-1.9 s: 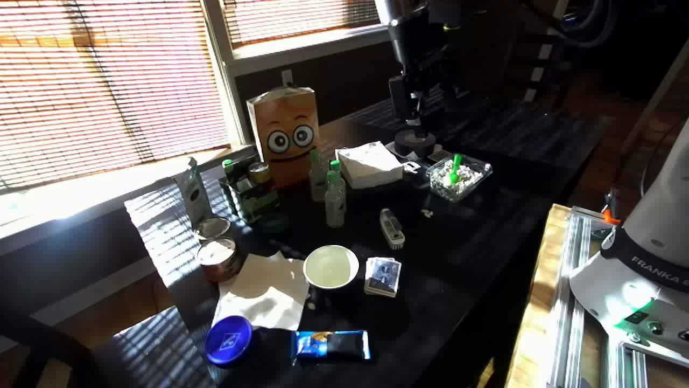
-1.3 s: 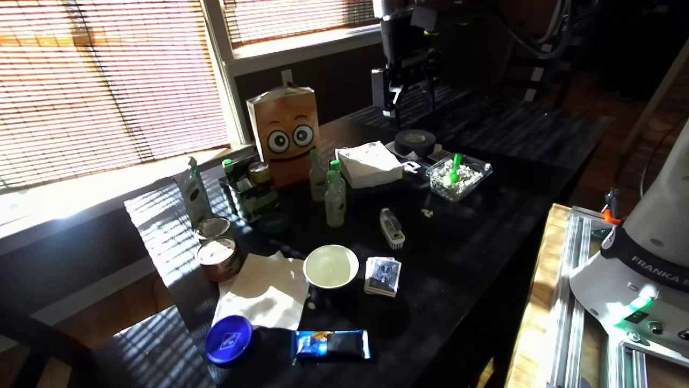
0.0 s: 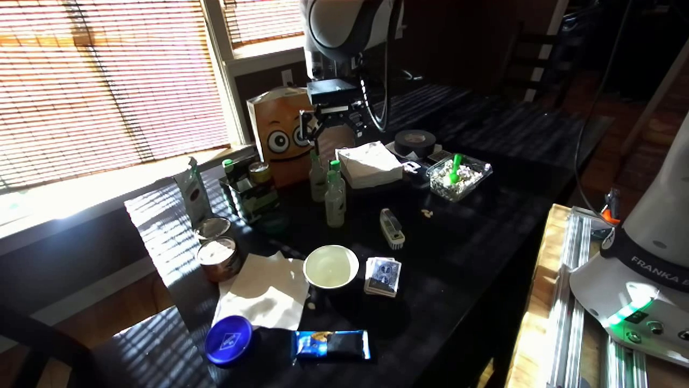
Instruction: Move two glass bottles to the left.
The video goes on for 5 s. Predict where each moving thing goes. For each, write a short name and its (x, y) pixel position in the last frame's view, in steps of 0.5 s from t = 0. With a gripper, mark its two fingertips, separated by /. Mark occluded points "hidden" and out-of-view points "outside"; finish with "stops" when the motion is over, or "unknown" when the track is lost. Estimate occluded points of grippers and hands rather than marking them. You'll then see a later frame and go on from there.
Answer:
small glass bottle with green cap: (336, 191) (336, 191) (336, 191) (336, 191) (336, 191) (335, 191) (327, 190) (315, 192) (289, 207) (269, 215) (261, 223)
gripper: (354, 145)/(319, 152) (351, 147)/(317, 152) (353, 155)/(321, 161) (347, 163)/(316, 169) (347, 165)/(320, 170) (343, 168)/(325, 171) (339, 169)/(329, 171) (317, 169)/(307, 172) (288, 181)/(279, 185) (267, 190)/(258, 195) (257, 197)/(248, 203)

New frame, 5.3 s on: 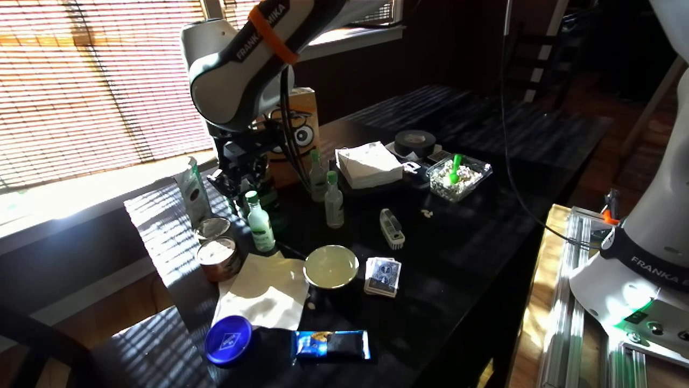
small glass bottle with green cap: (334, 203) (334, 203) (334, 203) (334, 203) (334, 203) (334, 203) (330, 200) (314, 193) (298, 196) (284, 197) (277, 196)
gripper: (255, 196)/(242, 204) (264, 164)/(234, 178) (319, 150)/(288, 159) (348, 174)/(321, 185) (348, 175)/(320, 186) (345, 178)/(329, 184) (339, 180)/(330, 184) (319, 169)/(310, 173) (300, 168)/(291, 173) (284, 178)/(275, 183) (278, 170)/(269, 175)

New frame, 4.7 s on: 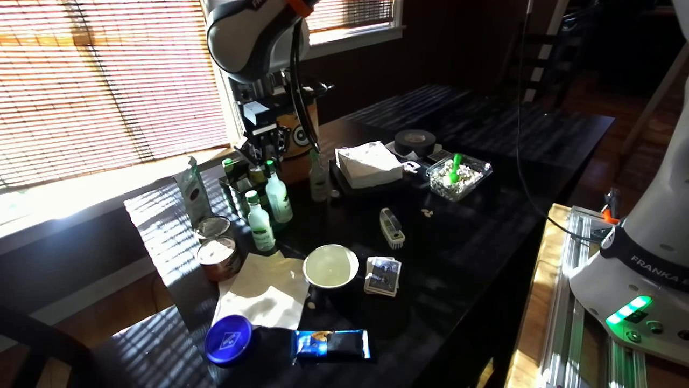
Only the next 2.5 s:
small glass bottle with green cap: (277, 195) (275, 197) (263, 200) (245, 207) (241, 214) (240, 214)
gripper: (279, 171)/(270, 176) (276, 172)/(267, 176) (263, 176)/(254, 181) (245, 184)/(236, 190) (243, 192)/(233, 197) (249, 178)/(223, 191)

